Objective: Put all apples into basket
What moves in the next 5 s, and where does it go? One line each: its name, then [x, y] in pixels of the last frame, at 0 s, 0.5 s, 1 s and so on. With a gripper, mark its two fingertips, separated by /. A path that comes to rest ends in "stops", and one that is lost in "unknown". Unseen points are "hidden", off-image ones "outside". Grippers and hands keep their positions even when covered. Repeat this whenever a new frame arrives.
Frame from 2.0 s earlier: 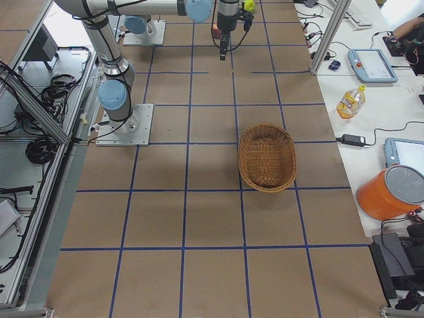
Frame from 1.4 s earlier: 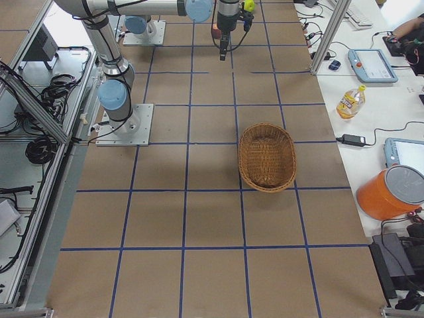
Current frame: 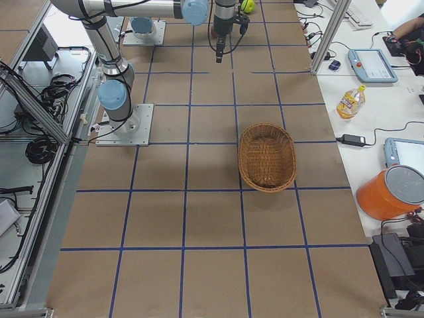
red-yellow apple: [217, 31] [217, 31] [217, 31] [217, 38] [217, 45] [219, 54] [222, 65] [225, 71] stops
robot's left gripper: [223, 14]/[222, 21] [219, 22]/[219, 30] [218, 26]/[217, 33] [220, 26]/[219, 32] [218, 37]/[219, 42] [219, 49]/[221, 56] [222, 59]/[222, 66] [226, 50]/[228, 58] [235, 9]/[236, 17] outside outside/[227, 3]
robot's right gripper: [221, 50]/[219, 62] [221, 50]/[219, 62] [221, 50]/[219, 62] [221, 50]/[219, 62] [221, 50]/[219, 62] [220, 52]/[218, 64] [218, 57]/[216, 68] [218, 62]/[216, 74] [221, 63]/[218, 75] [227, 54]/[223, 66] [227, 56]/[222, 67]

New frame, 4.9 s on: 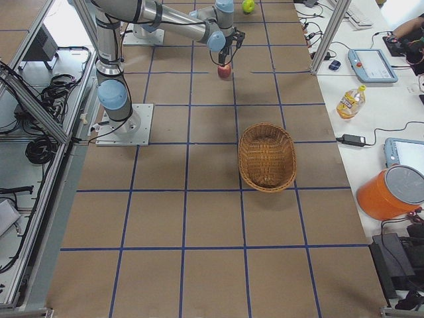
red-yellow apple: [225, 71] [225, 71] [227, 69] [229, 67] [241, 75] [253, 94] [258, 118] [262, 143] [264, 154] stops
robot's left gripper: outside/[228, 1] [227, 2]/[226, 8] [227, 4]/[226, 10] [230, 3]/[229, 7] [232, 9]/[231, 13] [229, 31]/[230, 37] [222, 57]/[224, 63] [221, 61]/[222, 69] [230, 41]/[232, 49] [238, 4]/[237, 12] outside/[240, 2]
robot's right gripper: [227, 55]/[223, 66] [225, 60]/[221, 71] [225, 64]/[221, 74] [228, 65]/[225, 74] [244, 67]/[239, 77] [257, 93]/[255, 105] [260, 129]/[260, 142] [267, 145]/[268, 158] [265, 148]/[265, 162] [266, 141]/[268, 157] [258, 103]/[260, 118]

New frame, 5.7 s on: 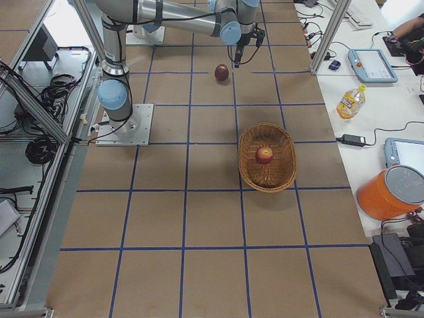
dark red apple: [221, 73] [221, 73] [221, 73] [221, 73] [225, 70] [230, 66] [242, 87] [255, 113] [264, 139] [269, 163] [269, 169]
green apple: hidden hidden [248, 6] [249, 6] hidden hidden hidden [241, 48] [241, 55] [241, 69] hidden
robot's left gripper: outside/[246, 0] outside/[247, 2] outside/[247, 5] [248, 2]/[249, 7] [248, 3]/[249, 7] outside/[249, 3] [247, 2]/[246, 6] [243, 27]/[244, 33] [239, 54]/[241, 60] [240, 67]/[240, 69] [240, 73]/[240, 74]
robot's right gripper: [239, 55]/[236, 67] [230, 57]/[226, 67] [226, 62]/[221, 71] [223, 66]/[218, 75] [223, 68]/[219, 77] [230, 61]/[226, 70] [247, 67]/[245, 78] [260, 101]/[260, 114] [263, 137]/[266, 152] [268, 159]/[272, 174] [265, 164]/[269, 179]

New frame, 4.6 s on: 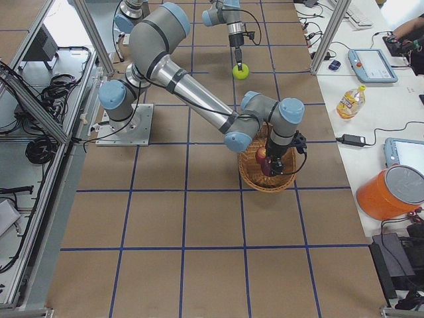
green apple: [240, 71] hidden hidden hidden hidden hidden [241, 80] stops
robot's left gripper: [241, 68]/[240, 70] [240, 73]/[240, 74] [239, 71]/[240, 72] [240, 62]/[242, 62] [238, 42]/[241, 44] [231, 6]/[233, 14] outside outside outside outside outside
robot's right gripper: [268, 160]/[272, 175] [265, 164]/[269, 180] [260, 156]/[264, 174] [259, 112]/[261, 129] [260, 78]/[259, 92] [259, 68]/[259, 81] [260, 68]/[255, 80] [256, 72]/[249, 82] [251, 75]/[243, 85] [248, 75]/[240, 85] [244, 75]/[236, 84]

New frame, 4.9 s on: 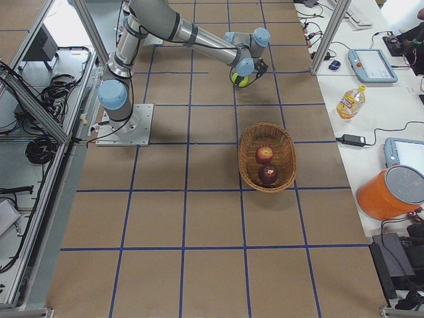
green apple: [240, 79] [247, 82] [254, 85] [259, 105] [264, 126] [267, 138] [268, 141] stops
robot's right gripper: [244, 75]/[236, 85] [248, 75]/[241, 84] [257, 82]/[252, 93] [262, 116]/[261, 129] [264, 128]/[264, 141] [271, 132]/[272, 146] [267, 123]/[267, 138] [249, 98]/[249, 112] [235, 70]/[235, 83] [227, 53]/[227, 64] [226, 41]/[224, 55]

